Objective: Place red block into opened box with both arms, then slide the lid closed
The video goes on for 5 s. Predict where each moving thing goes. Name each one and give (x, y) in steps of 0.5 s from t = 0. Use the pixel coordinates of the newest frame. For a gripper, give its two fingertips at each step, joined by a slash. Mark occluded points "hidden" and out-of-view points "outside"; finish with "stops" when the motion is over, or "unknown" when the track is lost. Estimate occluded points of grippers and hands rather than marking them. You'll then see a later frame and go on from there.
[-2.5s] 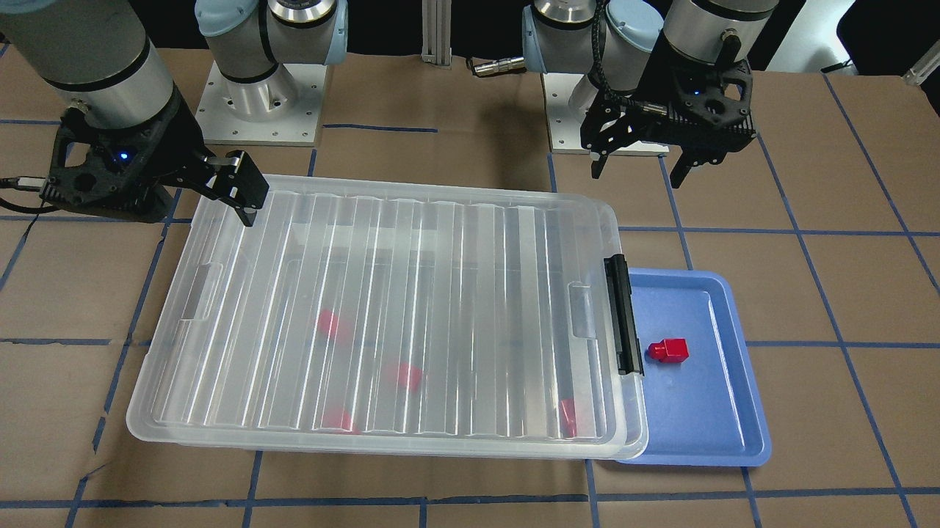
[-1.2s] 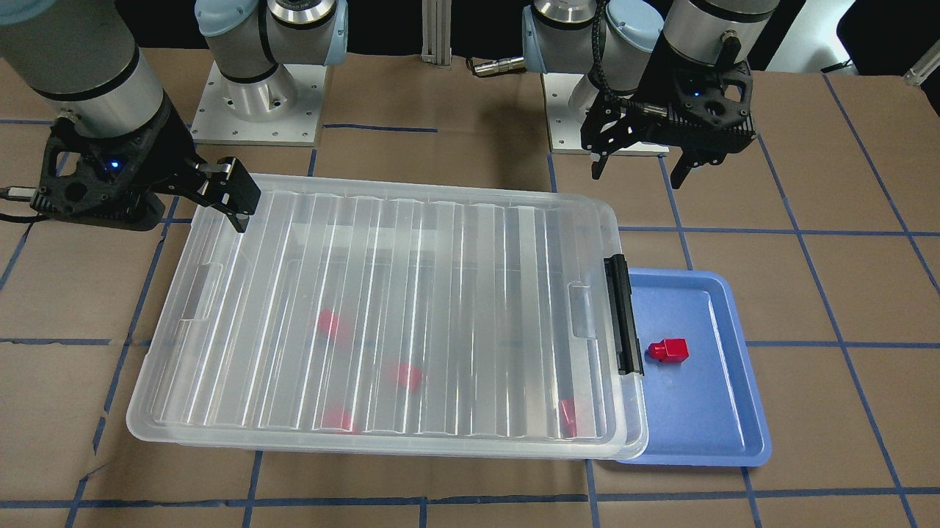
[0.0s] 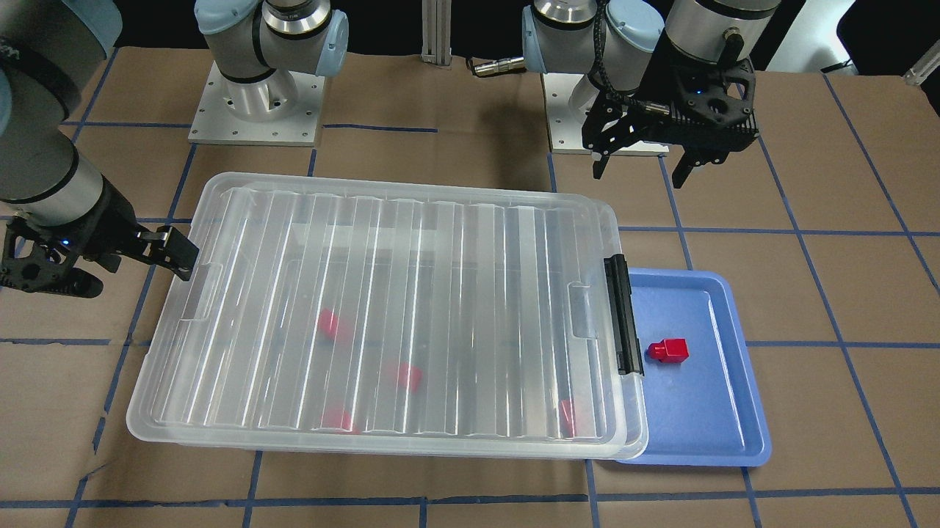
clear plastic lid: (389, 311) (382, 310) (376, 310) (360, 309) (341, 308) (324, 305) (304, 304) (284, 303) (270, 302) (260, 301) (250, 301)
robot's left gripper: (671, 183)/(599, 174) (671, 183)/(599, 174) (670, 183)/(599, 174) (673, 183)/(601, 174) (688, 187)/(615, 174) (718, 199)/(647, 168) (763, 219)/(705, 173) (777, 276)/(736, 223) (744, 341)/(719, 286) (715, 367)/(698, 314) (693, 376)/(679, 325)
robot's right gripper: (186, 273)/(120, 265) (201, 270)/(138, 263) (188, 268)/(124, 262) (165, 270)/(100, 265) (140, 272)/(72, 269) (125, 269)/(56, 268) (107, 268)/(36, 266) (82, 263)/(10, 263) (58, 259)/outside (46, 258)/outside (34, 259)/outside

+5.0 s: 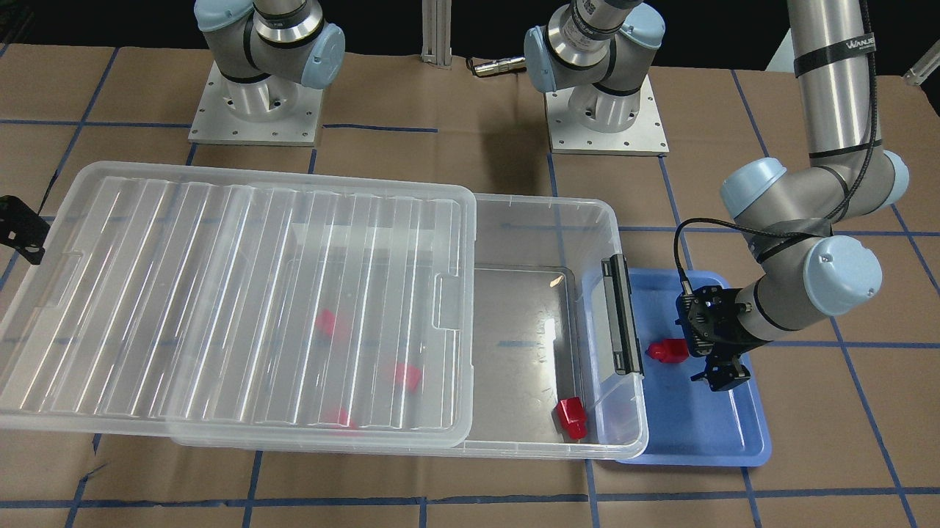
red block: (668, 351) (668, 351) (668, 353) (680, 349) (677, 339) (630, 327) (582, 314) (557, 314) (547, 322) (537, 328) (529, 329)
robot's left gripper: (692, 376)/(678, 325) (678, 376)/(667, 326) (670, 371)/(664, 337) (676, 367)/(673, 348) (692, 341)/(686, 320) (646, 316)/(640, 293) (582, 316)/(577, 293) (559, 326)/(556, 305) (546, 332)/(543, 312) (536, 338)/(534, 319) (528, 340)/(527, 321)
robot's right gripper: (39, 258)/outside (156, 239)/(74, 227) (254, 225)/(178, 212) (261, 218)/(185, 206) (249, 209)/(172, 198) (245, 207)/(168, 195) stops

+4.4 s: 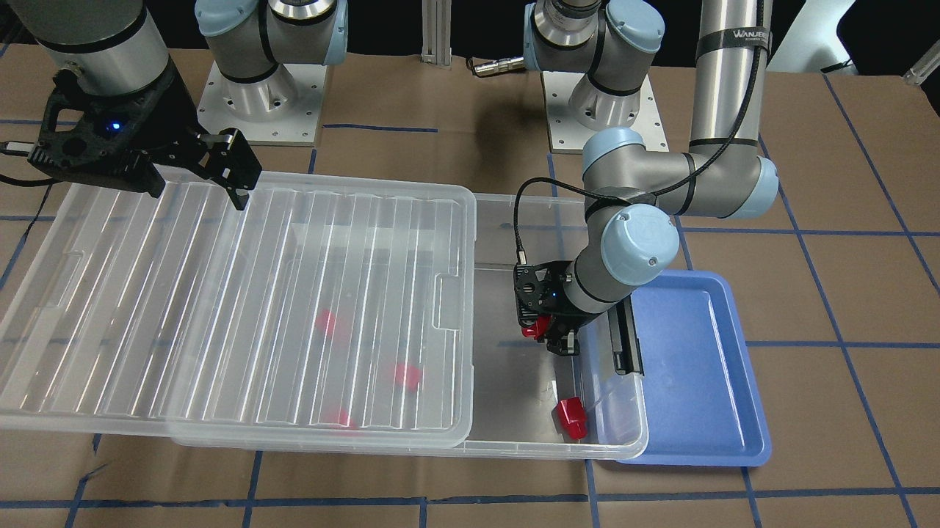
robot's left gripper: (540, 337)/(538, 318) (529, 340)/(527, 321) (527, 341)/(525, 319) (532, 349)/(528, 301) (551, 311)/(545, 254) (590, 237)/(569, 178) (647, 206)/(591, 161) (671, 190)/(599, 175) (666, 172)/(597, 169) stops
robot's right gripper: (241, 203)/(164, 192) (240, 203)/(163, 191) (239, 203)/(163, 191) (239, 204)/(162, 191) (238, 203)/(161, 191) (228, 205)/(150, 193) (157, 214)/(77, 205) (49, 230)/outside outside outside (34, 249)/outside

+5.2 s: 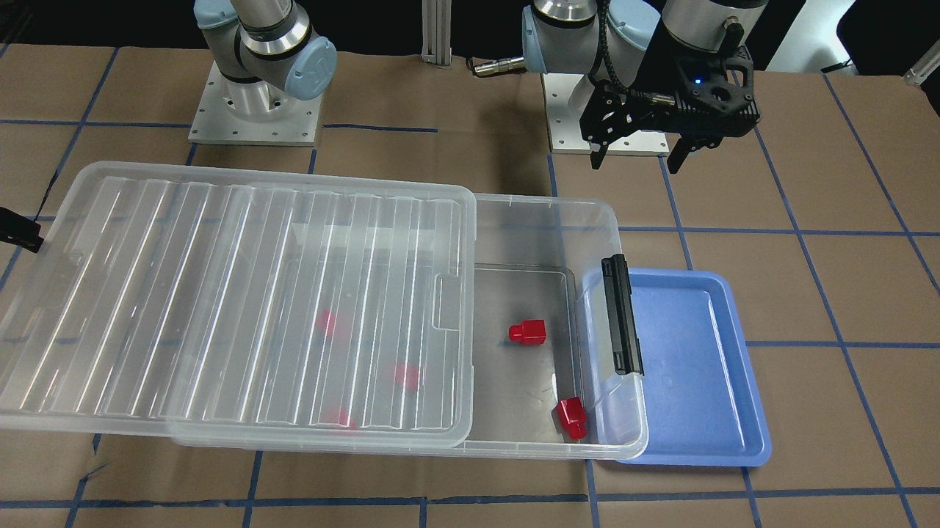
clear plastic lid: (250, 301) (262, 302) (275, 303) (292, 304) (321, 306) (346, 308) (364, 310) (382, 311) stops
robot's right gripper: (38, 247)/outside (46, 249)/outside (61, 248)/(3, 241) (83, 250)/(25, 243) (110, 254)/(52, 247) (142, 259)/(84, 252) (164, 261)/(109, 254) (174, 264)/(119, 256) (140, 267)/(77, 262) (143, 241)/(69, 235) (219, 208)/(141, 200)

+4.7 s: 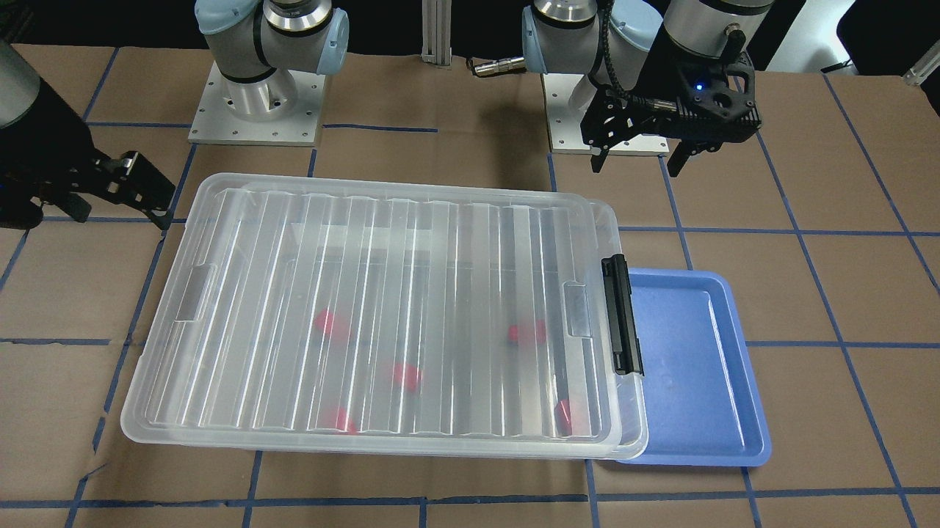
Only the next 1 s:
robot's right gripper: (168, 224)/(91, 217) (244, 204)/(167, 196) (256, 202)/(179, 194)

